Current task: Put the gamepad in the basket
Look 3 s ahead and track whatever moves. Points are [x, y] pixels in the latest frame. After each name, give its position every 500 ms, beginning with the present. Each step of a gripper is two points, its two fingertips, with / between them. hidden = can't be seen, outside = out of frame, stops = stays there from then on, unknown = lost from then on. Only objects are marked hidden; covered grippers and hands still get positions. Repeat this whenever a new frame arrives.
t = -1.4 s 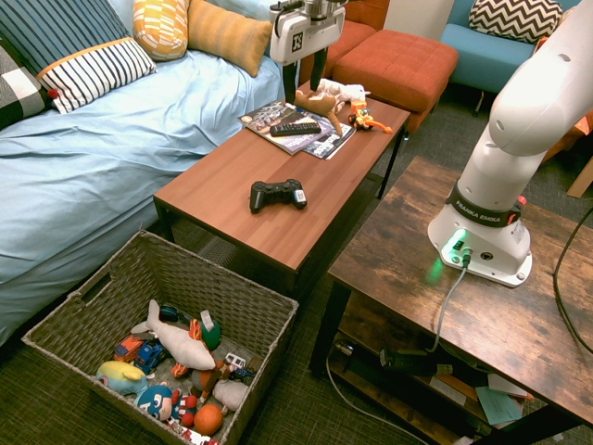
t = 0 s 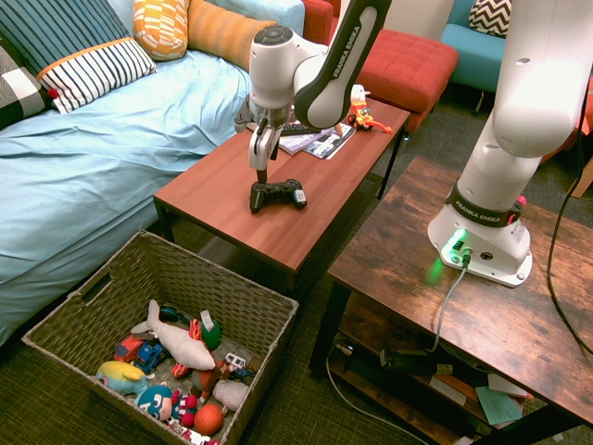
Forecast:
black gamepad: [278, 194] [278, 194] [278, 193] [277, 190] [262, 174] [209, 185] [175, 246]
robot gripper: [262, 183]/[273, 159] [263, 196]/[274, 172] [264, 206]/[275, 184] [264, 199]/[274, 181] [250, 182]/[260, 166] [194, 194]/[206, 176] [157, 257]/[170, 236]

